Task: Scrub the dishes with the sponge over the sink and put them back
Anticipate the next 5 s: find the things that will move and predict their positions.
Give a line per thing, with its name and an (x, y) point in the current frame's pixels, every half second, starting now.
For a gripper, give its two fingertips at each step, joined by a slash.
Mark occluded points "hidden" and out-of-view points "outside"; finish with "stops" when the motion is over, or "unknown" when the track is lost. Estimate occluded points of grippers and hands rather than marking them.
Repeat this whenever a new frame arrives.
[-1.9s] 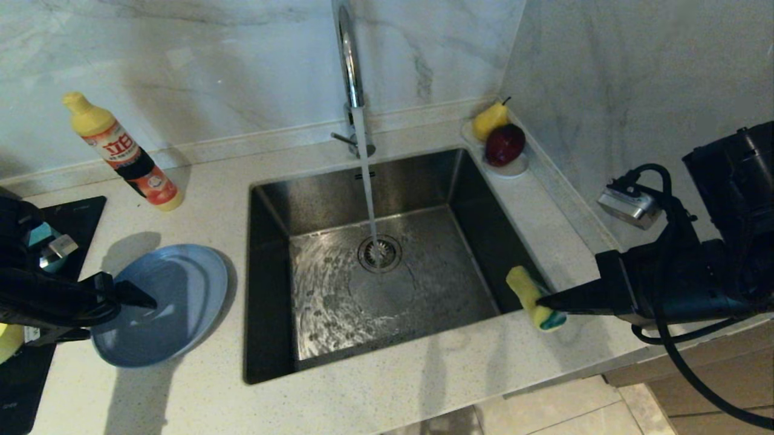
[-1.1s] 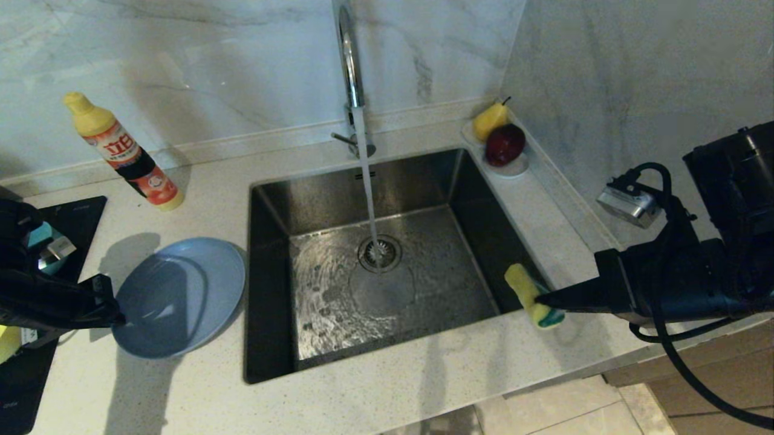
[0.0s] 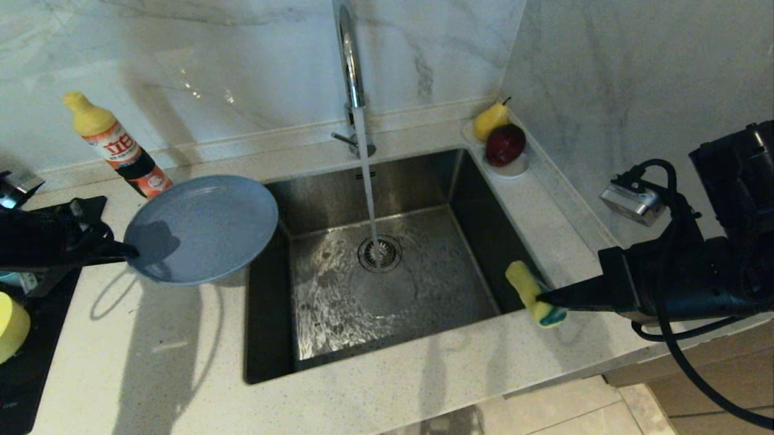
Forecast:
blue plate: (201, 230) (284, 199) (340, 205) (380, 218) (360, 215) (325, 206) (291, 198) (261, 169) (244, 162) (253, 184) (299, 269)
yellow and green sponge: (535, 294) (535, 290) (538, 286) (541, 282) (542, 287) (542, 293) (542, 300) (544, 311) (543, 311) (544, 291) (535, 255)
robot's left gripper: (132, 255)/(133, 255) (220, 220)/(221, 220) (283, 220)/(283, 220) (320, 231)/(320, 230) (343, 234)/(344, 234) (310, 224)/(311, 224) (235, 204)/(236, 203) (197, 165)/(197, 165) (169, 128)/(170, 128) (181, 159)/(182, 159) (228, 245)/(229, 245)
robot's right gripper: (536, 306)/(537, 306) (536, 302)/(537, 302) (540, 298)/(541, 298) (543, 294)/(544, 295) (549, 293)/(550, 293) (550, 296)/(550, 296) (544, 311)/(545, 311) (546, 323)/(547, 324) (544, 329)/(545, 329) (551, 307)/(552, 307) (542, 264)/(543, 265)

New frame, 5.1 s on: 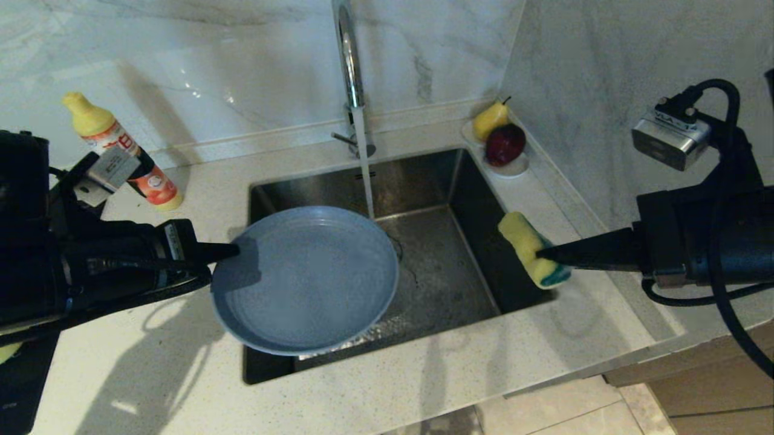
blue plate: (305, 280) (309, 284) (314, 288) (326, 297) (339, 307) (350, 319) (354, 313) (355, 303) (353, 290) (353, 284) (351, 277)
yellow and green sponge: (533, 250) (481, 252) (429, 254) (404, 262) (383, 272) (363, 279) (359, 298) (358, 319) (366, 326) (397, 309) (415, 301)
robot's left gripper: (232, 250)/(233, 250) (242, 265)/(243, 265) (248, 248)/(249, 248) (270, 254)/(271, 254) (282, 265)/(283, 265) (288, 276)/(289, 276) (290, 278)/(291, 278) (292, 266)/(293, 266) (288, 255)/(289, 255) (286, 251)/(287, 251) (285, 242)/(285, 242)
robot's right gripper: (536, 263)/(536, 263) (481, 269)/(482, 270) (422, 265)/(423, 265) (380, 278)/(382, 278) (363, 281)/(365, 281) (348, 291)/(350, 291) (342, 304)/(343, 304) (342, 336)/(343, 335) (361, 354)/(363, 353) (392, 327)/(393, 326) (419, 325)/(421, 324)

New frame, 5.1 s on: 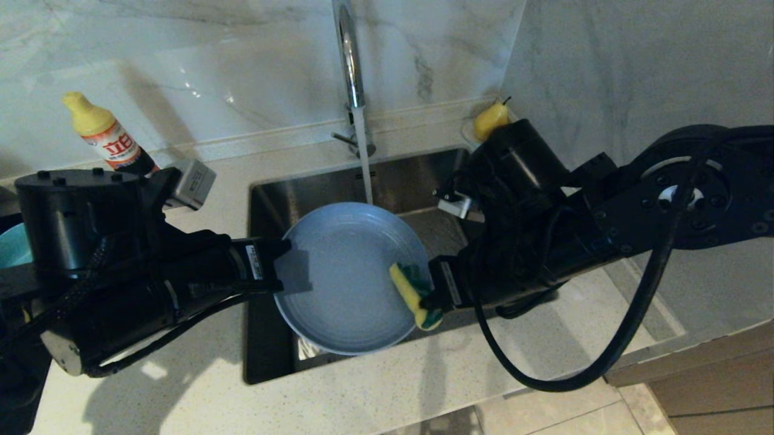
blue plate: (351, 278) (354, 293) (354, 295) (354, 297) (354, 298) (352, 295) (350, 293) (344, 288) (340, 277) (344, 255) (352, 234)
yellow and green sponge: (416, 295) (404, 264) (379, 275) (354, 288) (329, 302) (353, 279) (377, 258) (401, 254) (430, 246) (465, 226) (489, 218)
robot's left gripper: (284, 244)/(284, 244) (286, 258)/(287, 258) (288, 261)/(288, 261) (290, 265)/(290, 265) (286, 262)/(287, 262) (283, 258)/(283, 258) (282, 256)/(282, 256) (274, 255)/(275, 255) (271, 253)/(271, 253) (281, 241)/(282, 241) (295, 228)/(295, 227)
robot's right gripper: (416, 313)/(417, 313) (396, 278)/(397, 278) (360, 281)/(361, 281) (332, 298)/(333, 298) (317, 323)/(319, 322) (349, 295)/(351, 295) (374, 273)/(376, 273) (401, 277)/(402, 277) (414, 241)/(415, 241) (462, 210)/(463, 210) (484, 228)/(485, 229)

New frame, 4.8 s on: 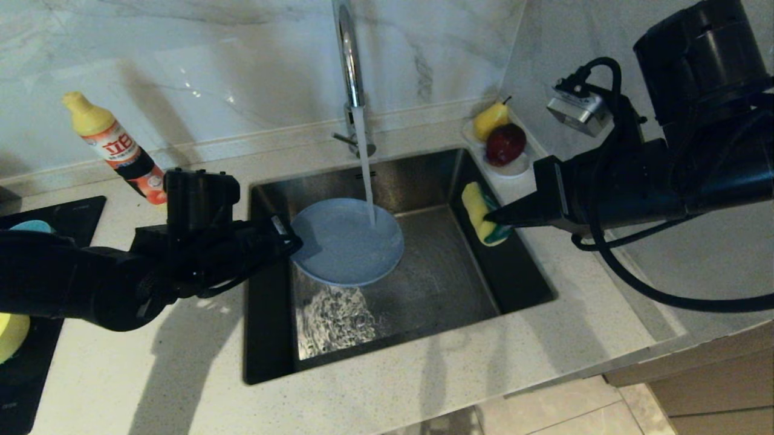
blue plate: (347, 242) (359, 229) (376, 225) (385, 228) (361, 223) (318, 207) (275, 191) (258, 188) (254, 201) (218, 207) (149, 231)
yellow and green sponge: (486, 214) (495, 227) (504, 242) (509, 246) (510, 252) (509, 262) (508, 273) (508, 278) (512, 279) stops
robot's left gripper: (288, 236)/(288, 236) (302, 221)/(302, 221) (319, 215)/(320, 214) (338, 216)/(339, 215) (306, 207)/(307, 207) (235, 180)/(236, 180) (194, 151)/(195, 152) (194, 154)/(195, 154) (200, 183)/(200, 183) (143, 201)/(144, 200) (63, 234)/(64, 234)
robot's right gripper: (481, 224)/(482, 225) (493, 239)/(494, 239) (502, 256)/(503, 256) (509, 258)/(510, 258) (509, 267)/(510, 267) (506, 283)/(506, 283) (506, 290)/(507, 290) (506, 291)/(507, 292) (509, 294)/(510, 294) stops

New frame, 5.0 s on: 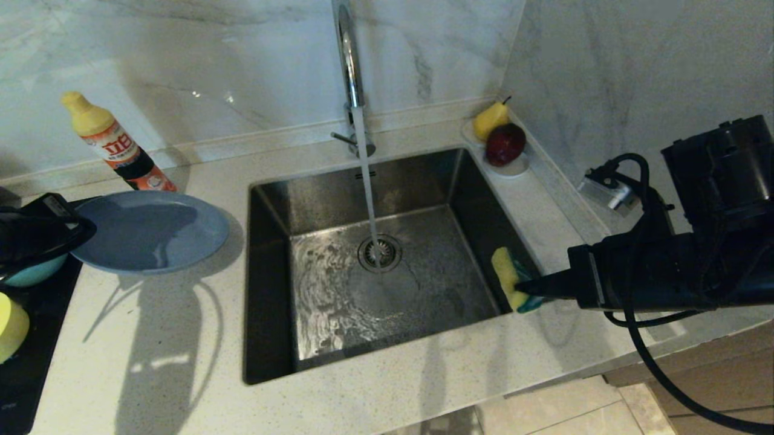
blue plate: (149, 231) (169, 246) (161, 252) stops
yellow and green sponge: (518, 280) (508, 279) (507, 281) (508, 285) (510, 288) (514, 287) (517, 291) (520, 296) (529, 298) (551, 291) (573, 287)
robot's left gripper: (63, 234)/(64, 234) (97, 254)/(98, 254) (99, 277)/(100, 276) (88, 278)/(116, 258) (99, 219)/(117, 206) (150, 180)/(151, 180) (71, 147)/(72, 147) outside outside outside outside
robot's right gripper: (514, 294)/(515, 294) (506, 293)/(507, 293) (504, 296)/(505, 296) (506, 299)/(507, 300) (507, 304)/(508, 304) (513, 301)/(514, 301) (517, 301)/(518, 301) (520, 308)/(521, 308) (524, 314)/(525, 314) (544, 304)/(545, 304) (575, 303)/(576, 302)

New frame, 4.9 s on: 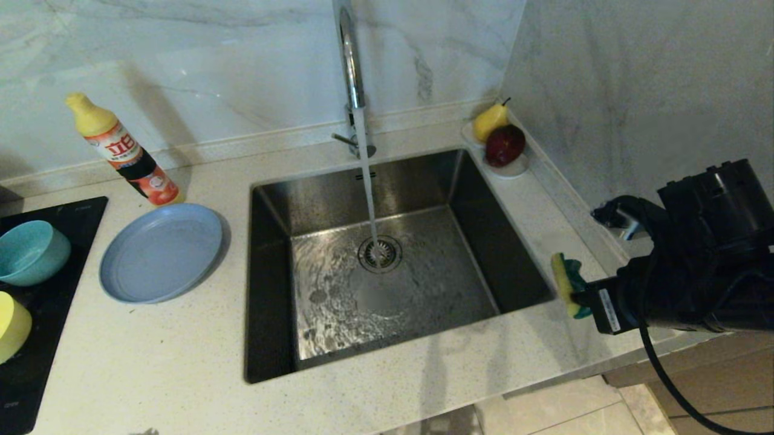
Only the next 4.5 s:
yellow and green sponge: (571, 285) (584, 300) (598, 293) (594, 280) (573, 268) (566, 263) (570, 261) (575, 265) (574, 271) (574, 273)
robot's right gripper: (571, 300)/(572, 300) (588, 320)/(589, 320) (600, 310)/(601, 309) (597, 292)/(599, 292) (573, 281)/(574, 280) (566, 277)/(567, 276) (574, 274)/(575, 273) (578, 281)/(579, 280) (575, 290)/(586, 283) (565, 294)/(601, 271)

